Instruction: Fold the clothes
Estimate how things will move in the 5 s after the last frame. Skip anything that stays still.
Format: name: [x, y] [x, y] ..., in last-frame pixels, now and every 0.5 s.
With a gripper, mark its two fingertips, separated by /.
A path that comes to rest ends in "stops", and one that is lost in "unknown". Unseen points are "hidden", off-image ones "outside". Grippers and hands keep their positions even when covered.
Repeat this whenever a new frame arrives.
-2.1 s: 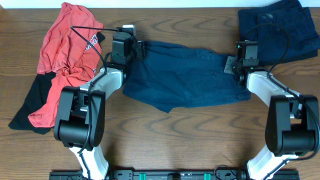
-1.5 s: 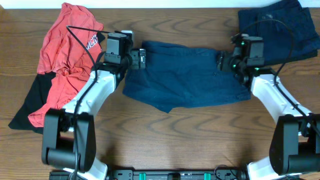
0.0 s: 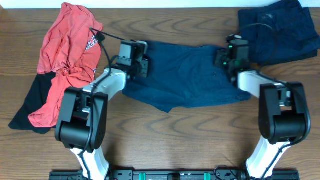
navy blue shorts: [183, 75] [183, 75] [181, 75] [174, 75] [174, 75] [172, 75] [171, 75] [173, 78] [180, 76] [169, 71] [159, 67]
robot's left gripper: [142, 62]/[149, 64] [134, 67]/[147, 69] [132, 73]/[145, 79] [123, 74]/[137, 79] [122, 74]/[136, 78] [119, 74]/[133, 78] [118, 74]/[132, 77] [115, 76]/[129, 79] [124, 79]/[131, 81] [129, 81]/[131, 81] [129, 81]/[130, 81]
robot's right gripper: [218, 53]/[221, 53] [220, 60]/[226, 61] [219, 62]/[226, 63] [220, 72]/[230, 74] [226, 77]/[242, 79] [223, 73]/[235, 75] [216, 76]/[216, 76] [225, 82]/[225, 82] [239, 69]/[239, 69] [206, 54]/[206, 54] [162, 53]/[162, 53]

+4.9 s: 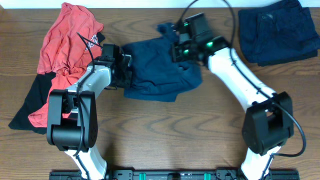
navy blue shorts: [161, 67] [153, 66] [150, 67] [155, 63] [175, 56] [182, 53] [180, 54] [180, 54] [179, 53] [175, 51] [167, 52]
robot's left gripper: [129, 81]/[130, 81] [129, 81]/[130, 81] [126, 89]/[129, 89] [123, 81]/[126, 81] [124, 81]/[127, 81] [138, 68]/[138, 68] [145, 62]/[146, 62] [148, 61]/[148, 61] [147, 63]/[147, 63] [150, 62]/[151, 62] [150, 62]/[151, 61]
robot's right gripper: [170, 52]/[170, 52] [146, 52]/[146, 52] [146, 49]/[146, 49] [179, 47]/[179, 47] [215, 34]/[215, 34] [208, 36]/[208, 36] [204, 38]/[204, 38] [204, 38]/[204, 38] [202, 39]/[202, 39] [194, 35]/[194, 35] [154, 35]/[154, 35]

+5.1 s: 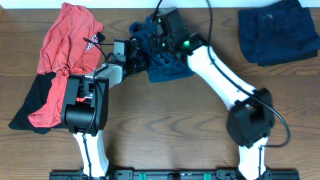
navy blue shorts: [165, 53] [163, 55] [161, 55] [159, 54] [158, 54] [158, 54] [164, 48] [170, 46] stops
robot's left gripper: [150, 62]/[151, 61] [148, 67]/[148, 67] [132, 63]/[136, 61] [98, 60]/[102, 58] [98, 62]/[103, 59] [96, 63]/[103, 59] stops
robot's right gripper: [152, 41]/[152, 41] [153, 45]/[153, 45] [149, 45]/[155, 44] [136, 63]/[150, 57] [162, 64]/[177, 60] [171, 76]/[185, 72] [186, 66]/[200, 64] [203, 52]/[217, 52] [174, 55]/[188, 44] [167, 71]/[177, 57] [163, 74]/[171, 63]

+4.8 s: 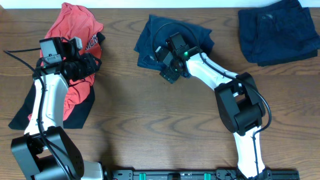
navy blue shorts: [172, 46] [171, 41] [172, 38] [181, 36] [195, 24] [211, 13] [260, 10] [283, 11] [279, 17] [275, 22] [275, 26]
robot's right gripper: [164, 77]/[173, 64] [165, 61]/[166, 60] [169, 60]/[169, 60] [178, 39]/[178, 39] [197, 24]/[197, 24] [220, 11]/[220, 11] outside outside outside [294, 24]/[305, 13] [295, 26]/outside

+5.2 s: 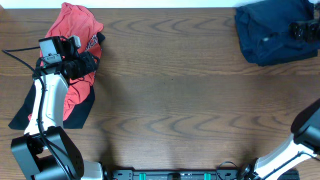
robot's left gripper: [94, 62]/[100, 58] [94, 62]/[101, 59] [94, 62]/[101, 59] [93, 63]/[100, 59] [85, 66]/[104, 57] stops
robot's right gripper: [295, 21]/outside [287, 12]/[314, 6] [266, 18]/[290, 15] [266, 21]/[288, 21] outside outside [237, 13]/outside [243, 26]/[276, 13] [228, 79]/[256, 67] [226, 101]/[253, 92] [231, 100]/[257, 100]

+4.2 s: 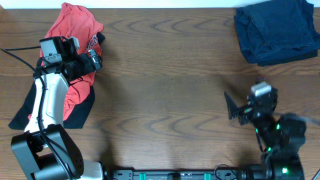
robot's left gripper: [84, 66]/[103, 57] [84, 66]/[103, 57] [84, 66]/[103, 57] [84, 66]/[103, 57] [84, 66]/[103, 57] [84, 66]/[103, 58] [83, 57]/[106, 54] [83, 69]/[110, 73] [85, 93]/[111, 95] [84, 100]/[110, 100] [82, 101]/[109, 101]
robot's right gripper: [225, 93]/[253, 81] [226, 100]/[253, 95] [232, 100]/[258, 100] [234, 100]/[261, 100] stops

